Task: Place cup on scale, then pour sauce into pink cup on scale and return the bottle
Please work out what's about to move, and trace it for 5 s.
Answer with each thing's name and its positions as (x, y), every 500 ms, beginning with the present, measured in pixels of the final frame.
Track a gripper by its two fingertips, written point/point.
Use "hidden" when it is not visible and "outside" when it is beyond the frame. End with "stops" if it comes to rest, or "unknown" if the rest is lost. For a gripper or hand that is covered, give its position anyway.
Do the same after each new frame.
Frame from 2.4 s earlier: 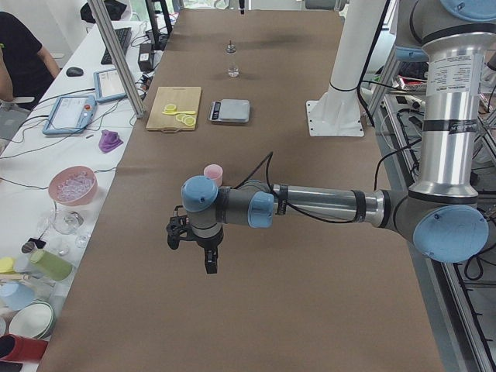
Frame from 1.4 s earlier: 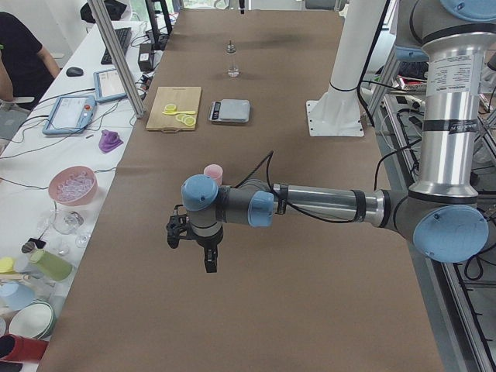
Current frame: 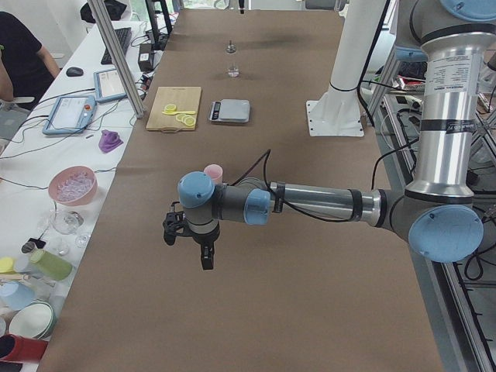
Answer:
robot's left gripper: (210, 266)/(211, 239) (202, 258)/(205, 232) (201, 255)/(204, 229) (201, 249)/(203, 223) (199, 236)/(201, 210) (202, 203)/(199, 180) (208, 190)/(204, 171) (215, 187)/(212, 170) (217, 186)/(214, 170) (217, 186)/(215, 175) (216, 186)/(215, 178)

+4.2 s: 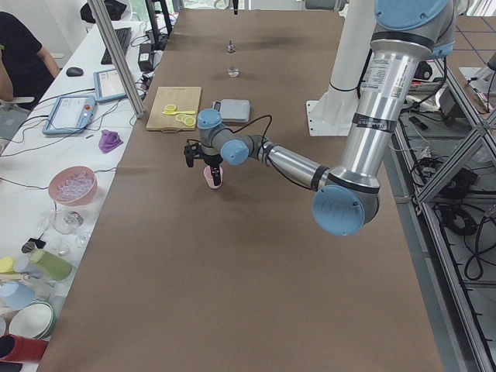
pink cup: (213, 176) (213, 176) (213, 174) (210, 154) (207, 135) (214, 116) (222, 97) (225, 98) (228, 99) stops
robot's left gripper: (217, 186)/(215, 172) (216, 187)/(215, 176) (216, 184)/(215, 180) (216, 173)/(216, 173) (210, 139)/(210, 139) (217, 108)/(216, 107) (227, 99)/(226, 99) (231, 99)/(231, 99) (236, 103)/(236, 103) stops

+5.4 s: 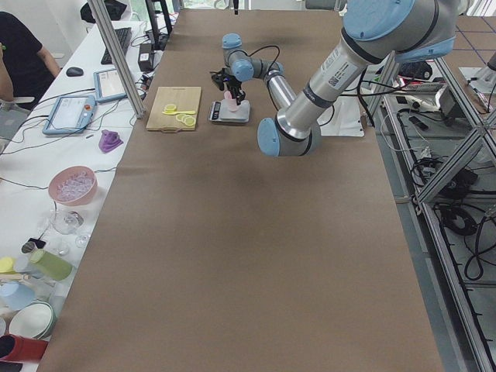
robot's left gripper: (239, 106)/(235, 102) (240, 105)/(231, 94) (230, 99)/(223, 86) (208, 96)/(203, 80) (199, 132)/(195, 117) (197, 138)/(194, 123) (196, 135)/(193, 119) (196, 132)/(194, 116) stops
robot's right gripper: (238, 15)/(238, 10) (239, 15)/(239, 10) (238, 14)/(237, 9) (234, 14)/(233, 9) (232, 21)/(231, 16) (233, 24)/(230, 19) (245, 29)/(244, 23) (252, 38)/(249, 32) (251, 47)/(247, 40) (247, 52)/(243, 45) (244, 58)/(239, 50)

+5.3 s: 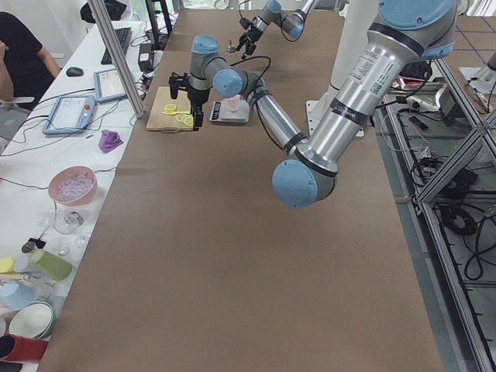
robot's right gripper: (243, 60)/(238, 52) (240, 66)/(235, 58) (238, 67)/(233, 59) (239, 70)/(234, 62) (239, 70)/(234, 63) (237, 70)/(233, 64) stops

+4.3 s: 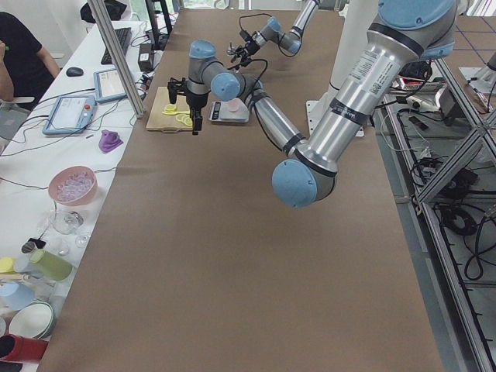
clear glass sauce bottle: (232, 60) (232, 60) (232, 60) (229, 56) (225, 51) (225, 50) (225, 50) (226, 50) (227, 49) (227, 50) (227, 56)
robot's right gripper: (237, 70)/(232, 63) (236, 71)/(231, 64) (234, 72)/(230, 65) (232, 69)/(228, 63) (226, 62)/(223, 55) (224, 55)/(222, 46) (225, 58)/(222, 49) (227, 61)/(223, 52) (226, 56)/(221, 45) (228, 57)/(224, 45) (229, 61)/(225, 50)

